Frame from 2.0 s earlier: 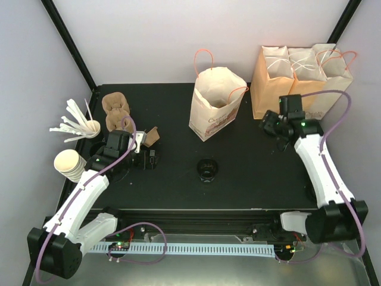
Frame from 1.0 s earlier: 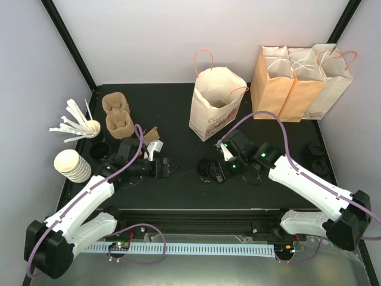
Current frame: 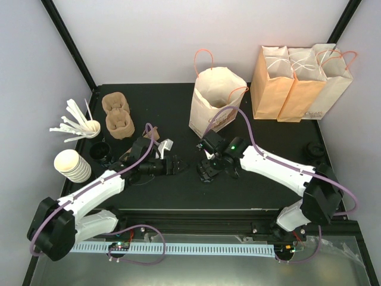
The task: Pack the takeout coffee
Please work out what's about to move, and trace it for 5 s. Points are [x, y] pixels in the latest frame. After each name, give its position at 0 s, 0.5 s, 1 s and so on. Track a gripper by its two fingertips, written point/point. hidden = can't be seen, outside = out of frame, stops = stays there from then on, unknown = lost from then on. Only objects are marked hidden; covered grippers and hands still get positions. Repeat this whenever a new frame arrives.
left gripper: [189, 164]/[189, 167] [190, 163]/[190, 166] [190, 164]/[190, 167] [191, 164]/[191, 167] [193, 166]/[193, 169] [196, 167]/[195, 171] [198, 167]/[198, 171] [201, 167]/[200, 172] [202, 167]/[201, 172] stops

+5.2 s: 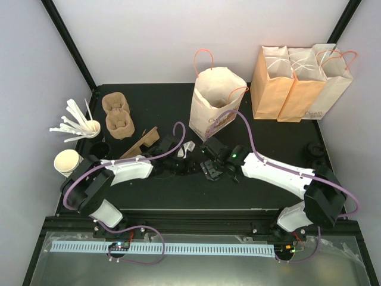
black coffee cup: [213, 170] [214, 170] [212, 167] [211, 169] [211, 169] [210, 172] [210, 175] [217, 177] [217, 173] [212, 171] [212, 171]
right gripper: [202, 167]/[211, 179] [204, 168]/[212, 180] [202, 166]/[210, 178] [200, 168]/[209, 180] [201, 168]/[210, 180] [202, 172]/[210, 183] [201, 173]/[209, 185] [200, 172]/[207, 184] [201, 169]/[206, 182] [208, 164]/[209, 177] [212, 165]/[213, 176]

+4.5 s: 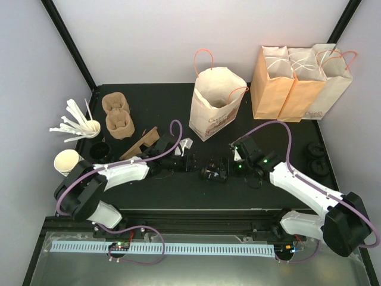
black coffee cup: [211, 171] [212, 171] [213, 171] [211, 167] [207, 162] [204, 160] stops
black plastic lid: [211, 167] [210, 167] [209, 166] [208, 163] [206, 160] [204, 158] stops
left gripper: [204, 162]/[204, 167] [208, 161]/[207, 166] [211, 161]/[210, 166] [215, 162]/[213, 167] [218, 166]/[217, 170] [214, 161]/[212, 165] [201, 151]/[200, 155] [190, 152]/[190, 156] [191, 154]/[191, 157] stops
right gripper: [208, 163]/[209, 176] [213, 165]/[213, 176] [217, 168]/[217, 176] [217, 169]/[218, 176] [215, 170]/[215, 175] [217, 165]/[217, 170] [214, 158]/[215, 163] [205, 149]/[206, 155] [196, 153]/[199, 161] [195, 156]/[199, 164] [195, 156]/[200, 164]

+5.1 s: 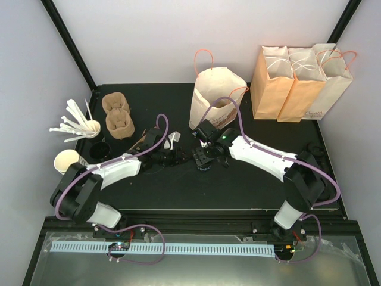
left gripper: [192, 155]/[192, 159] [192, 155]/[192, 158] [193, 154]/[193, 158] [194, 154]/[194, 158] [195, 154]/[195, 158] [196, 154]/[196, 158] [189, 148]/[189, 151] [190, 145]/[190, 148] [193, 150]/[193, 153] stops

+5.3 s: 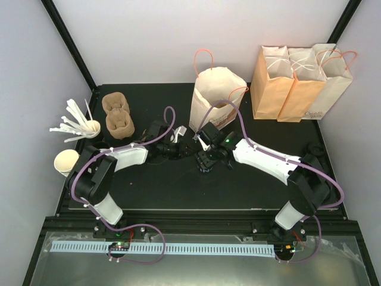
black coffee cup: [205, 162] [205, 162] [205, 162] [207, 165] [207, 171] [206, 162] [227, 150] [237, 146] [239, 142] [236, 143] [236, 144]
black plastic lid: [205, 158] [205, 158] [205, 158] [207, 161] [208, 166] [210, 155] [230, 143] [238, 140] [239, 138] [237, 139] [236, 139]
left gripper: [196, 150]/[196, 154] [199, 149]/[198, 153] [198, 150]/[198, 154] [197, 150]/[197, 154] [189, 147]/[189, 151] [178, 151]/[178, 155] [177, 155]/[177, 159] stops
right gripper: [198, 155]/[206, 167] [198, 155]/[206, 167] [196, 158]/[204, 170] [197, 161]/[206, 172] [200, 163]/[210, 174] [204, 149]/[213, 161] [223, 140]/[237, 149] [229, 141]/[245, 144] [229, 141]/[246, 142] [227, 142]/[244, 142] [226, 140]/[245, 139]

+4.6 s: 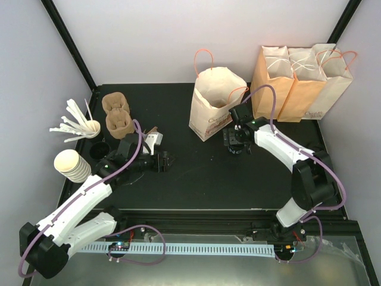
black paper cup with white interior: [69, 163] [69, 163] [69, 163] hidden hidden hidden hidden hidden [59, 118] [140, 135] [174, 157]
left gripper: [175, 157]/[175, 161] [171, 154]/[171, 158] [141, 143]/[142, 148] [99, 148]/[103, 148] [86, 153]/[91, 150] [80, 157]/[86, 154] [74, 154]/[80, 151] [67, 144]/[73, 142] [57, 123]/[61, 127] [128, 134]/[131, 138] [176, 158]/[178, 160]
right gripper: [226, 142]/[244, 142] [221, 142]/[237, 143] [201, 154]/[208, 167] [200, 162]/[208, 175] [198, 164]/[208, 176] [198, 166]/[208, 178] [197, 167]/[208, 179] [196, 169]/[208, 180] [197, 169]/[208, 179] [213, 151]/[218, 164] [227, 143]/[231, 156]

